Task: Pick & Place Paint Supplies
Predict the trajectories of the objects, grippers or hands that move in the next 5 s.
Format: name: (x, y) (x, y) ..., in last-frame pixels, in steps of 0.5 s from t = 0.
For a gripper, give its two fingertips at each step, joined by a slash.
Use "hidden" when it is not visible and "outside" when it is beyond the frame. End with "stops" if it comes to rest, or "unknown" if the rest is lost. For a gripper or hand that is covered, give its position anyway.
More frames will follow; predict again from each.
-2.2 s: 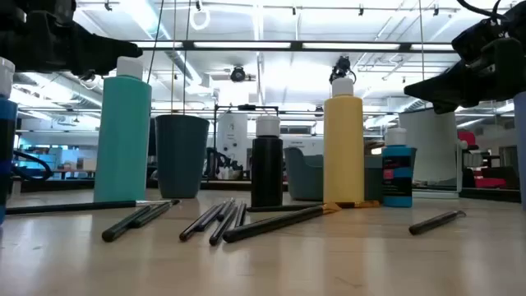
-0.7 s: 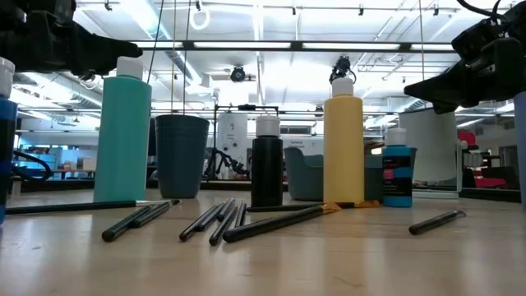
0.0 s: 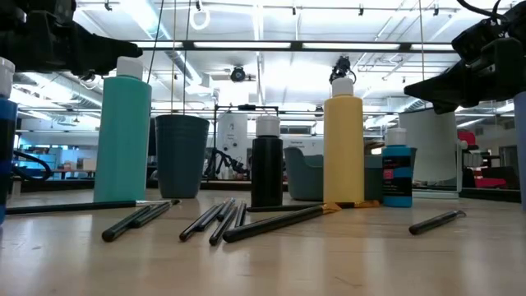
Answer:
robot's left gripper: (142, 53)/(138, 50) (142, 53)/(138, 50) (142, 53)/(138, 50) (142, 53)/(138, 50) (142, 52)/(138, 49) (142, 47)/(137, 42) (141, 39)/(136, 31) (140, 36)/(133, 27) stops
robot's right gripper: (405, 92)/(404, 92) (405, 92)/(404, 92) (405, 92)/(404, 92) (405, 92)/(404, 92) (404, 91)/(404, 91) (403, 52)/(403, 52) (440, 4)/(439, 4) outside outside/(484, 35) outside/(491, 54) (476, 76)/(459, 83)

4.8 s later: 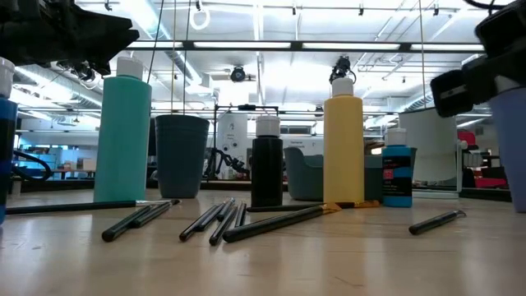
purple paint bottle: (519, 145) (510, 144) (482, 99) (417, 68) (395, 90) (372, 127) (372, 151) stops
robot's left gripper: (139, 36)/(132, 26) (139, 36)/(132, 26) (139, 36)/(132, 26) (139, 35)/(133, 26) (133, 3)/outside (164, 14)/(163, 3) (179, 24)/(179, 16) stops
robot's right gripper: (485, 69)/(466, 77) (476, 75)/(460, 81) (470, 6)/(454, 13) (410, 12)/(408, 18) (374, 44)/(375, 48) (338, 89)/(342, 90) (335, 120)/(339, 121) (334, 124)/(339, 125) (331, 118)/(340, 120) (315, 65)/(318, 72) (325, 63)/(319, 74)

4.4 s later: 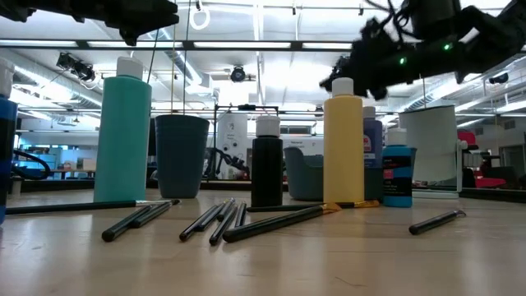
yellow paint bottle: (344, 145) (344, 145) (345, 145) (344, 141) (335, 118) (332, 121) (337, 148) (339, 153) stops
robot's left gripper: (179, 21)/(178, 11) (179, 25)/(178, 14) (179, 23)/(177, 11) (179, 22)/(177, 10) (179, 23)/(177, 10) (179, 22)/(176, 9) (179, 20)/(176, 6) (179, 18)/(175, 4) (179, 18)/(175, 5) (173, 16)/(161, 3) (173, 62)/(143, 47)
robot's right gripper: (318, 83)/(324, 87) (313, 55)/(309, 66) (339, 93)/(332, 101) (340, 95)/(337, 101) (326, 53)/(324, 57) (335, 104)/(336, 105) (333, 121)/(334, 121) (332, 121)/(335, 120) (332, 107)/(335, 106) (296, 11)/(295, 27) (286, 10)/(284, 27)

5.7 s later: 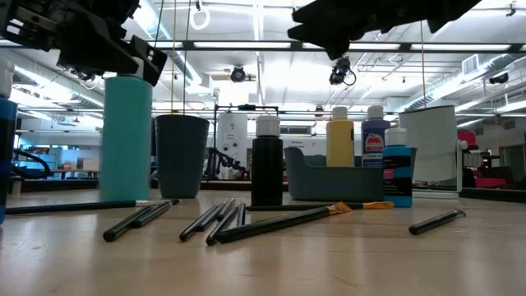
teal paint bottle: (127, 135) (207, 100) (279, 70) (306, 127) (310, 151) stops
small blue paint bottle: (397, 169) (397, 169) (397, 169) (397, 169) (397, 169) (397, 169) (397, 169) (397, 169) (395, 169) (388, 154) (377, 120)
robot's left gripper: (160, 76)/(143, 70) outside (290, 21)/(292, 14) (312, 99)/(318, 95) (314, 121)/(322, 118) (317, 88)/(327, 84) (297, 20)/(302, 10) (297, 25)/(301, 14) stops
robot's right gripper: (293, 20)/(289, 35) (344, 35)/(338, 46) (361, 69)/(355, 74) (375, 59)/(368, 64) (375, 61)/(369, 66) (374, 58)/(369, 67) (383, 77)/(371, 89) (393, 130)/(383, 136) (397, 143)/(386, 147) (392, 145)/(385, 146) (380, 96)/(377, 100)

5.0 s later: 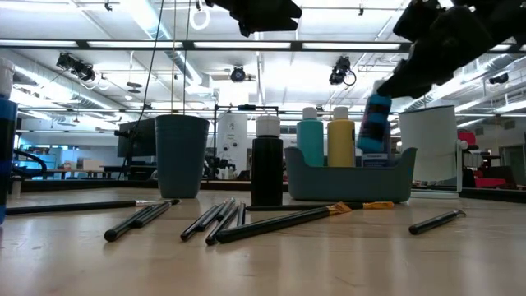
small blue paint bottle: (376, 117) (394, 163) (390, 168) stops
black paint bottle: (267, 164) (267, 164) (267, 164) (267, 164) (267, 164) (267, 164) (267, 164) (267, 164) (267, 164) (272, 157) (317, 101)
robot's left gripper: (296, 27)/(300, 15) (295, 28)/(300, 18) (295, 28)/(300, 18) (295, 28)/(300, 18) (294, 32)/(293, 17) (281, 58)/(277, 40) (270, 101)/(271, 88) (272, 118)/(272, 107) (278, 141)/(279, 134) (288, 124)/(290, 117) (321, 74)/(328, 68)
robot's right gripper: (378, 95)/(375, 99) (396, 142)/(395, 142) (392, 149)/(392, 149) (392, 149)/(391, 148) (380, 103)/(376, 111) (367, 67)/(361, 79) (363, 58)/(357, 71) (363, 57)/(357, 70) (364, 60)/(358, 73) stops

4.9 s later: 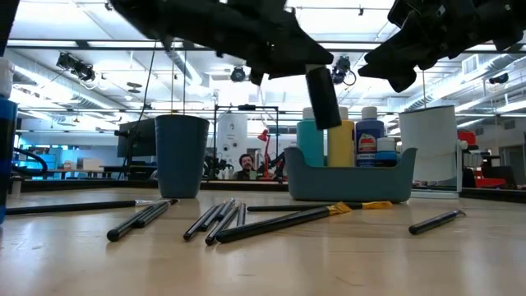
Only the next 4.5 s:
black paint bottle: (321, 91) (300, 140) (302, 168) stops
robot's left gripper: (323, 67)/(331, 60) (302, 123)/(310, 121) (302, 149)/(310, 147) (301, 148)/(313, 146) (306, 73)/(316, 65) (276, 36)/(282, 24) (268, 23)/(273, 8) stops
robot's right gripper: (364, 61)/(358, 74) (364, 62)/(358, 74) (363, 66)/(357, 78) (363, 67)/(357, 78) (375, 68)/(363, 82) (416, 25)/(381, 42) outside outside outside outside

